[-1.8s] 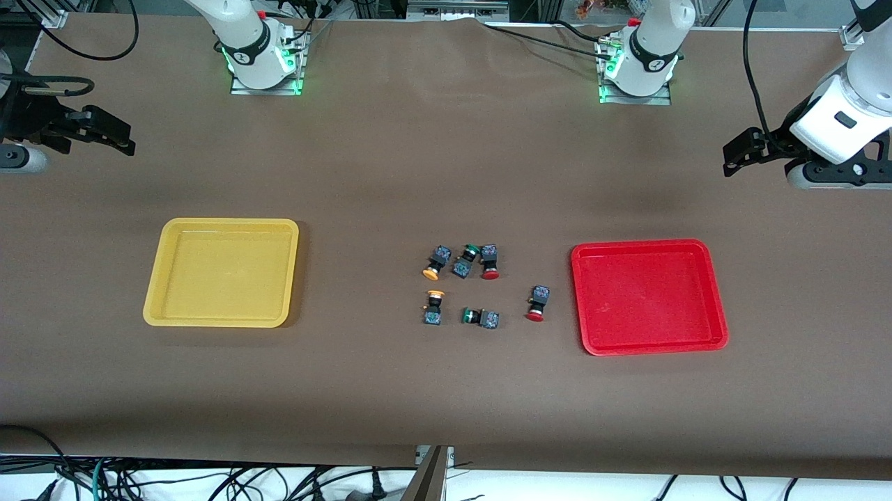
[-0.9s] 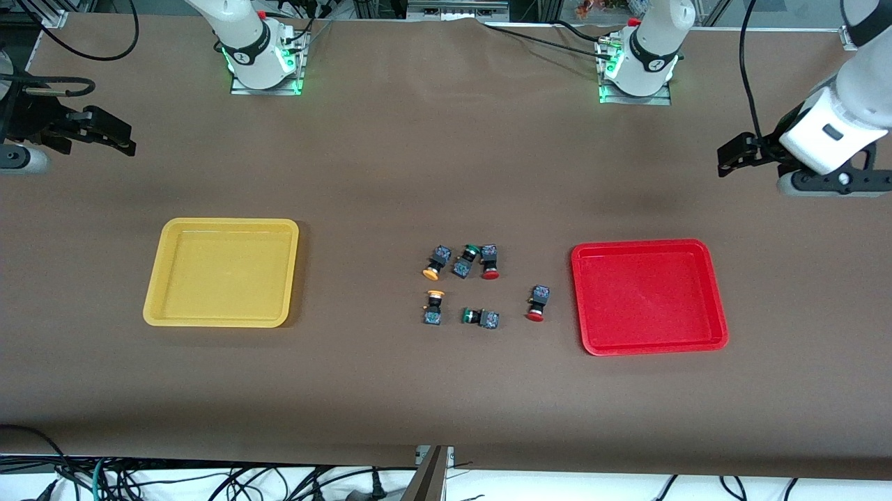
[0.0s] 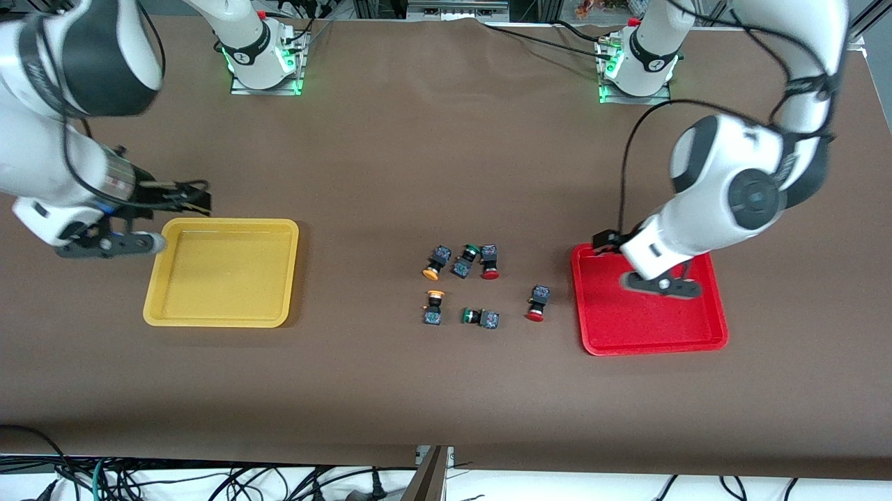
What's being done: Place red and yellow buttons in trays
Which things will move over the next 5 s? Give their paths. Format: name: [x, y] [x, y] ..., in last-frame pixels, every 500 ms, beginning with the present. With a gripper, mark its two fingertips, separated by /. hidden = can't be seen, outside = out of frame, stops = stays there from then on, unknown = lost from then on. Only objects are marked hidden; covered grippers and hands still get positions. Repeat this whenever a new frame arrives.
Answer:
red push button: [538, 303] [538, 303] [538, 305] [538, 307] hidden hidden hidden hidden hidden [623, 298] [623, 298]
yellow push button: [436, 262] [436, 262] [436, 262] [436, 262] [436, 262] [436, 262] [436, 262] [403, 278] [307, 287] [223, 289] [199, 277]
robot's left gripper: [598, 251]/[641, 258] [530, 284]/[569, 292] [517, 290]/[553, 301] [524, 300]/[541, 306] [562, 305]/[580, 310] [622, 295]/[639, 303] [614, 291]/[636, 301] [598, 287]/[635, 305] [522, 269]/[561, 278] [476, 265]/[513, 269] [481, 268]/[510, 270]
robot's right gripper: [152, 214]/[204, 212] [258, 265]/[300, 269] [355, 273]/[391, 283] [396, 267]/[430, 277] [412, 259]/[445, 268] [417, 256]/[450, 263] [426, 260]/[441, 264] [399, 277]/[416, 280] [284, 295]/[302, 293] [204, 287]/[221, 284] [190, 275]/[207, 273]

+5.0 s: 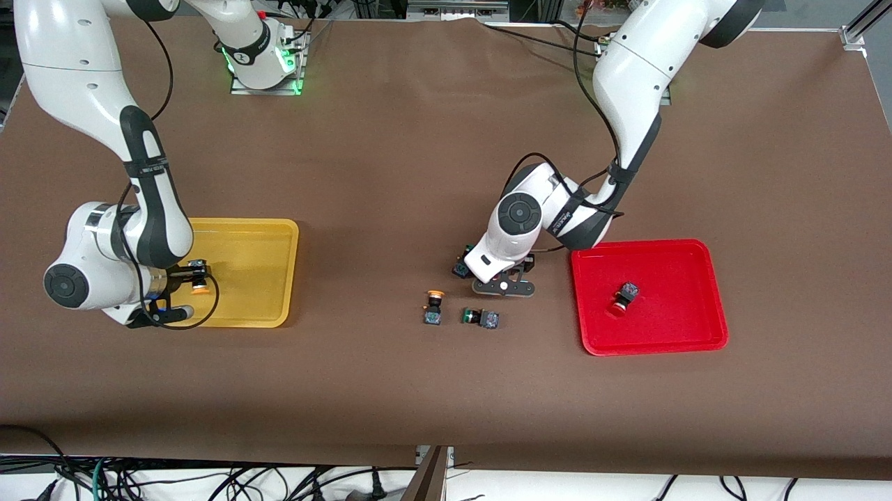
red push button: hidden hidden hidden hidden [647, 285] [677, 292] stops
yellow push button: [433, 308] [433, 308] [433, 308] [433, 308] [433, 308] [433, 308] hidden hidden hidden [289, 299] [267, 283]
robot's left gripper: [481, 268]/[510, 270] [479, 265]/[506, 266] [487, 267]/[499, 268] [545, 279]/[560, 280] [637, 293]/[651, 297] [667, 298]/[681, 303] [669, 301]/[682, 306] [662, 300]/[693, 312] [686, 292]/[730, 309] [707, 234]/[759, 253] [720, 198]/[775, 217]
robot's right gripper: [190, 275]/[207, 273] [186, 283]/[221, 276] [287, 291]/[325, 285] [354, 301]/[392, 301] [396, 303]/[433, 304] [403, 321]/[440, 322] [415, 316]/[450, 314] [424, 317]/[442, 315] [384, 319]/[402, 318] [275, 305]/[294, 301] [237, 277]/[253, 272]

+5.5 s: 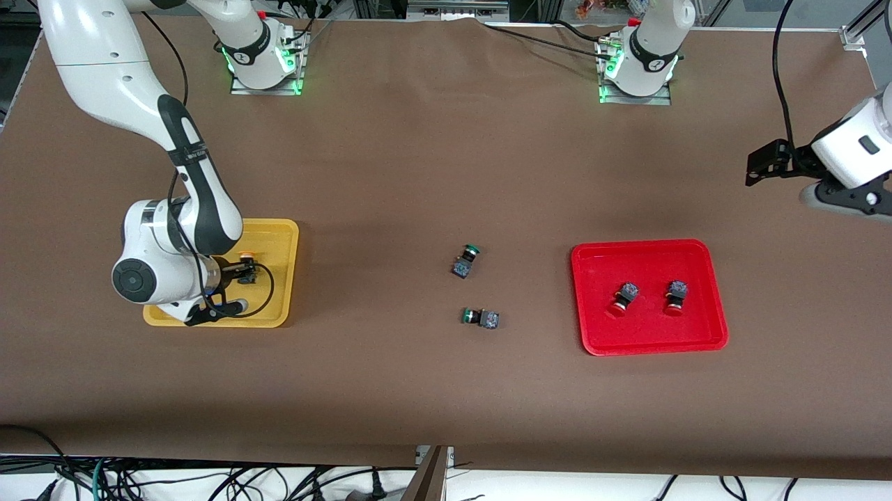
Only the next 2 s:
robot's right gripper: [232, 275]/[253, 270] [172, 285]/[213, 277] [100, 234]/[151, 225] [38, 198]/[100, 190] [52, 178]/[110, 174]

